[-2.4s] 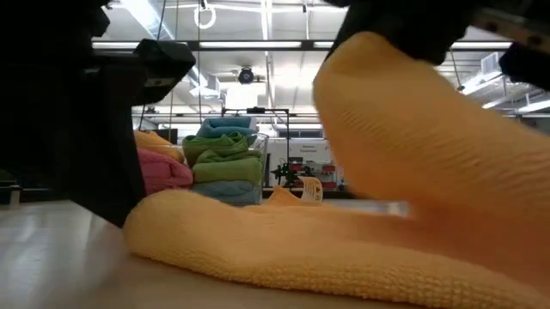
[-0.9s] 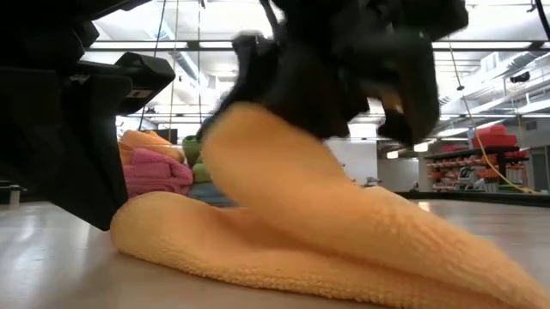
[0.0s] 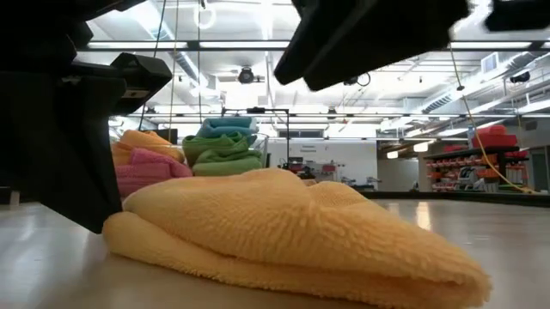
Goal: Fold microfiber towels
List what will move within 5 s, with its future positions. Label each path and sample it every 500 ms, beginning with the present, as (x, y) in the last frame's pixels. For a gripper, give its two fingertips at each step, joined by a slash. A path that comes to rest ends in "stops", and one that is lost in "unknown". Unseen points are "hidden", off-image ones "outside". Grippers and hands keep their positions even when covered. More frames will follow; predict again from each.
orange microfiber towel: (294, 238) (294, 238) (294, 238) (228, 225) (206, 242) (206, 247) (206, 247) (206, 247) (207, 248) (209, 249) (199, 225)
robot's left gripper: (115, 222)/(107, 227) (66, 195)/(59, 197) (63, 198)/(55, 201) (46, 195)/(38, 198) (32, 154)/(22, 156) (78, 173)/(13, 197) (100, 187)/(34, 222) (119, 194)/(57, 226) (97, 229)/(54, 254) (60, 247)/(53, 251) (100, 158)/(97, 160)
robot's right gripper: (286, 82)/(263, 78) (307, 141)/(287, 133) (300, 195)/(281, 178) (207, 157)/(197, 142) (187, 131)/(173, 119) (265, 151)/(244, 141) (266, 151)/(245, 141) (266, 151)/(245, 141) (267, 152)/(245, 142) (267, 152)/(246, 142) (301, 108)/(281, 104)

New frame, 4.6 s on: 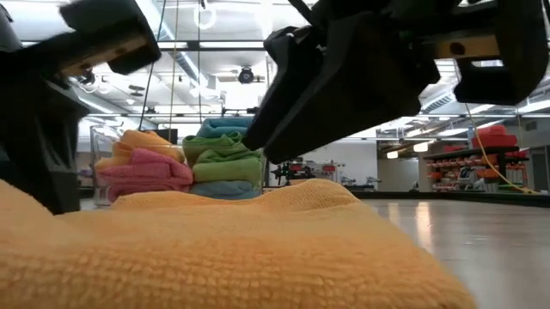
orange microfiber towel: (210, 249) (196, 219) (262, 196) (266, 196) (302, 202) (337, 209) (368, 217) (370, 226) (366, 234) (366, 239) (352, 255)
robot's left gripper: (56, 246)/(51, 249) (126, 138)/(124, 140) (236, 97)/(234, 99) (261, 84)/(259, 87) (322, 38)/(321, 39) (368, 32)/(367, 33) (430, 56)/(429, 57) outside outside outside outside
robot's right gripper: (267, 153)/(246, 142) (307, 90)/(286, 90) (344, 69)/(315, 75) (395, 185)/(365, 174) (450, 39)/(410, 53) (491, 40)/(452, 50) (477, 18)/(444, 29) outside/(437, 8) outside stops

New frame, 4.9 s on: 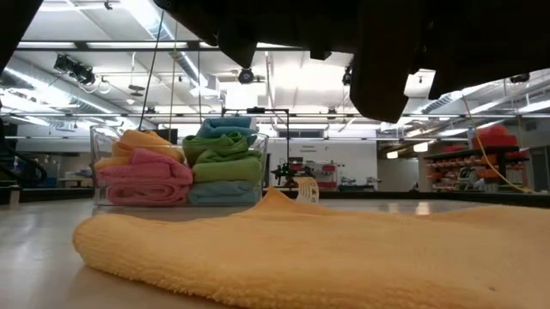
orange microfiber towel: (352, 255) (352, 255) (352, 255) (352, 255) (373, 247) (392, 240) (392, 240) (392, 240) (392, 240) (390, 240) (270, 236)
robot's left gripper: outside outside (387, 181)/(369, 204) (371, 139)/(358, 154) (355, 135)/(342, 147) (311, 161)/(293, 173) (262, 184)/(216, 204) (270, 217)/(223, 235) (268, 226)/(239, 236) (238, 245)/(236, 245) (103, 211)/(102, 211)
robot's right gripper: outside outside (521, 82)/(487, 97) outside/(547, 201) (526, 229)/(489, 207) (482, 185)/(455, 170) (520, 124)/(483, 121) (518, 121)/(482, 118) stops

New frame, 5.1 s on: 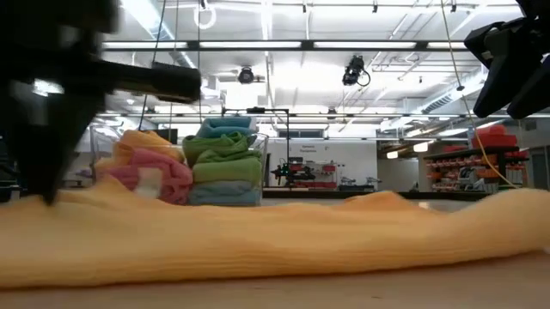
orange microfiber towel: (241, 235) (219, 225) (225, 222) (248, 224) (262, 228) (278, 229) (292, 229) (290, 229) (292, 231) (297, 238) (299, 238)
robot's left gripper: (59, 209)/(59, 209) (61, 130)/(60, 130) (179, 145)/(179, 145) (226, 183)/(225, 183) (240, 206)/(239, 207) (264, 201)/(263, 201) (266, 214)/(262, 215) (290, 192)/(261, 207) (282, 136)/(248, 136) (284, 225)/(261, 232) (280, 174)/(261, 178)
robot's right gripper: (514, 116)/(480, 115) (511, 114)/(477, 113) (510, 113)/(477, 112) (505, 110)/(473, 110) stops

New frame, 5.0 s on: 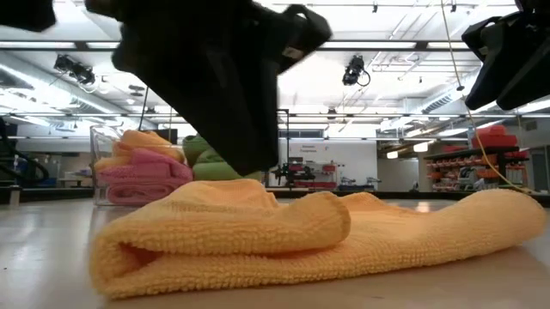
orange microfiber towel: (299, 238) (301, 238) (301, 238) (301, 238) (301, 238) (301, 238) (294, 237) (186, 219) (155, 221) (151, 230) (146, 239)
robot's left gripper: (280, 174)/(261, 178) (261, 191)/(256, 195) (259, 186)/(255, 188) (227, 176)/(212, 180) (207, 155)/(135, 180) (214, 205)/(159, 237) (186, 236)/(154, 253) (93, 234)/(88, 236) outside outside (12, 162)/(5, 162)
robot's right gripper: (503, 107)/(471, 107) (503, 107)/(471, 107) (503, 106)/(471, 106) (502, 105)/(470, 106) (502, 104)/(470, 105) (498, 103)/(467, 104) (497, 102)/(467, 103) (497, 102)/(467, 103) (496, 102)/(466, 103) (491, 101)/(462, 101) (483, 102)/(456, 102)

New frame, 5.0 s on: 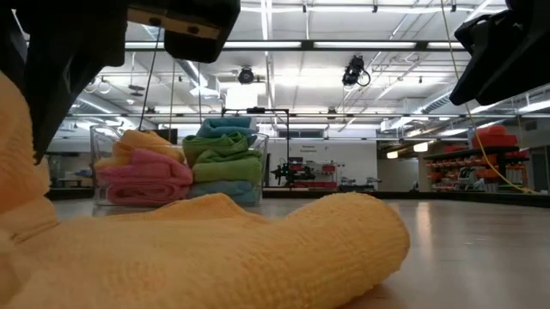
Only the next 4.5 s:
orange microfiber towel: (146, 239) (151, 219) (161, 200) (196, 196) (246, 208) (277, 216) stops
robot's left gripper: (12, 162)/(5, 162) (85, 152)/(81, 152) (156, 194)/(151, 195) (217, 181)/(207, 184) (248, 168)/(237, 173) (295, 182)/(272, 195) (314, 107)/(288, 123) (204, 149)/(182, 155) (227, 200)/(221, 203) (230, 213)/(228, 215)
robot's right gripper: (483, 102)/(456, 102) (481, 103)/(455, 102) (480, 102)/(454, 102) (480, 102)/(454, 102) (480, 101)/(454, 101) (481, 108)/(455, 107) (479, 103)/(454, 105) (457, 86)/(420, 95) (436, 11)/(389, 42) (336, 12)/(299, 47)

